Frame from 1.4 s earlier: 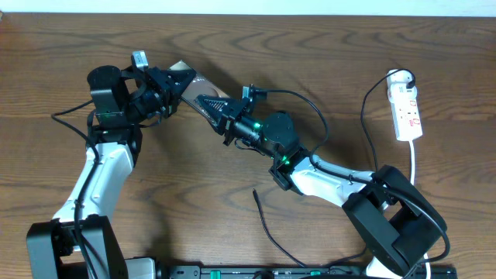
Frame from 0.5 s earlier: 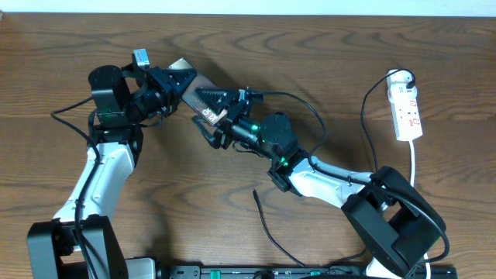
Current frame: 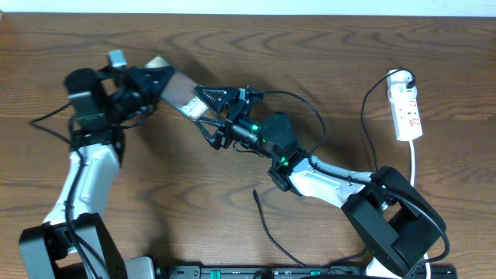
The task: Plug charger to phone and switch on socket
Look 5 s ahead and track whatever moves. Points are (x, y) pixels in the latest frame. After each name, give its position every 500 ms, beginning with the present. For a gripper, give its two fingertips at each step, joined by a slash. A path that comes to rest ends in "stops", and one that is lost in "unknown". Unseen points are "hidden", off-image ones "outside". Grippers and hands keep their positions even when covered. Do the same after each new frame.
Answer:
Galaxy smartphone: (176, 88) (161, 96) (146, 103) (132, 110) (132, 110) (132, 110) (132, 110) (132, 110) (132, 110) (132, 110) (136, 108)
black charger cable: (341, 190) (341, 190) (341, 190) (341, 190) (341, 190) (341, 190) (341, 190) (341, 190) (337, 189) (313, 179) (306, 170)
robot's left gripper: (175, 70)/(175, 69) (129, 84)/(129, 84) (131, 88)/(131, 88) stops
robot's right gripper: (197, 90)/(194, 118) (199, 103)/(209, 114) (214, 130)/(243, 141) (225, 168)/(261, 169) (242, 182)/(279, 182) (242, 204)/(276, 202) (250, 205)/(270, 204) (257, 204)/(263, 204) (254, 206)/(254, 206) (195, 201)/(195, 201) (193, 176)/(193, 176)

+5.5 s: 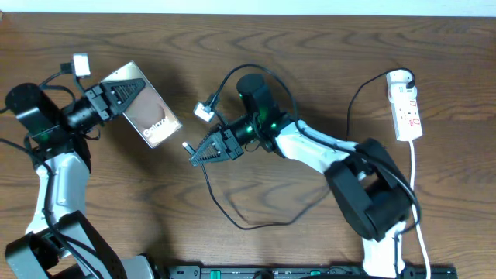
robot's right gripper: (193, 163)/(193, 163) (191, 161)/(191, 161) (188, 158)/(188, 158) (184, 158)/(184, 158) (183, 156)/(183, 156) stops

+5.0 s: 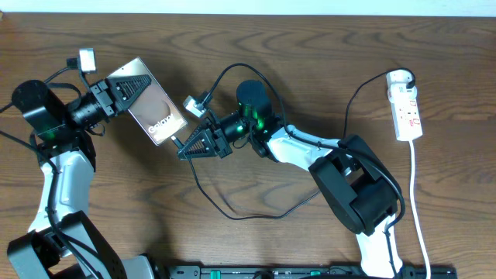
robot's left gripper: (148, 79)/(148, 79) (148, 79)/(149, 79) (149, 79)/(149, 79) (149, 79)/(150, 79) (151, 80)/(151, 80) (148, 76)/(148, 76) (145, 74)/(145, 74) (139, 74)/(139, 74) stops

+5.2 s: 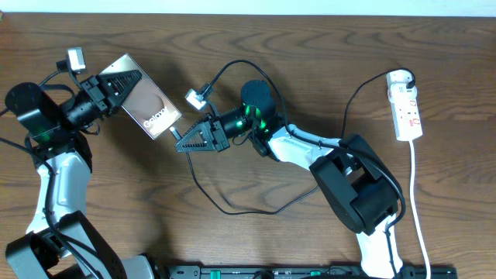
Galaxy smartphone: (140, 96) (141, 96) (143, 95) (143, 95) (145, 96) (145, 97) (146, 97) (149, 97) (150, 98) stops
robot's left gripper: (139, 74)/(139, 74) (145, 73)/(145, 73) (141, 74)/(141, 73) (143, 74)/(143, 74) (144, 75)/(144, 74) (145, 76)/(145, 76) (146, 76)/(146, 76) (150, 76)/(150, 75) (151, 77)/(151, 77) stops

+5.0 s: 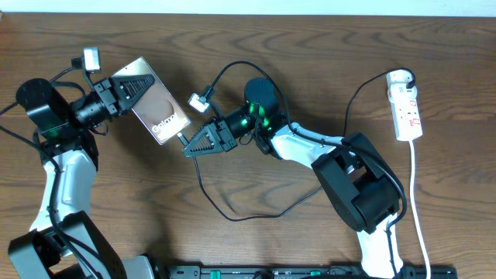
Galaxy smartphone: (151, 101) (153, 100) (154, 99) (154, 99) (154, 100) (155, 101) (157, 101) (161, 100) (165, 99) stops
robot's left gripper: (153, 79)/(153, 79) (157, 79)/(157, 79) (157, 78)/(157, 78) (156, 78)/(157, 77) (158, 79)/(158, 79) (158, 80)/(158, 79) (160, 80)/(160, 80) (163, 79)/(163, 79) (169, 79)/(169, 79) stops
robot's right gripper: (185, 152)/(185, 152) (186, 153)/(186, 153) (186, 152)/(186, 152) (185, 152)/(185, 152) (184, 154)/(184, 154) (184, 155)/(184, 155) (186, 155)/(186, 155) (189, 154)/(189, 154) (192, 154)/(192, 154) (196, 149)/(196, 149) (197, 148)/(197, 148)

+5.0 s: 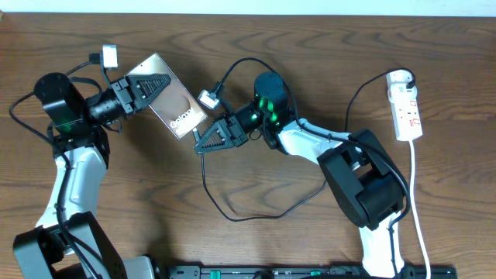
Galaxy smartphone: (167, 96) (167, 96) (168, 97) (170, 98) (171, 99) (169, 100) (151, 100) (132, 101) stops
black charger cable: (302, 157) (302, 157) (302, 157) (304, 156) (307, 156) (309, 157) (312, 164) (314, 170) (322, 173) (332, 174) (342, 176)
robot's left gripper: (169, 79)/(169, 79) (169, 79)/(169, 79) (169, 80)/(169, 80) (169, 79)/(169, 79) (169, 79)/(169, 79) (177, 86)/(177, 86) (145, 84)/(145, 84) (127, 85)/(127, 84) stops
robot's right gripper: (197, 148)/(197, 148) (197, 148)/(197, 148) (197, 149)/(197, 149) (201, 144)/(201, 144) (202, 143)/(202, 143) (207, 134)/(207, 134) (206, 137)/(206, 137) (210, 162)/(210, 162) (252, 151)/(252, 151) (282, 163)/(282, 163) (263, 164)/(299, 162)

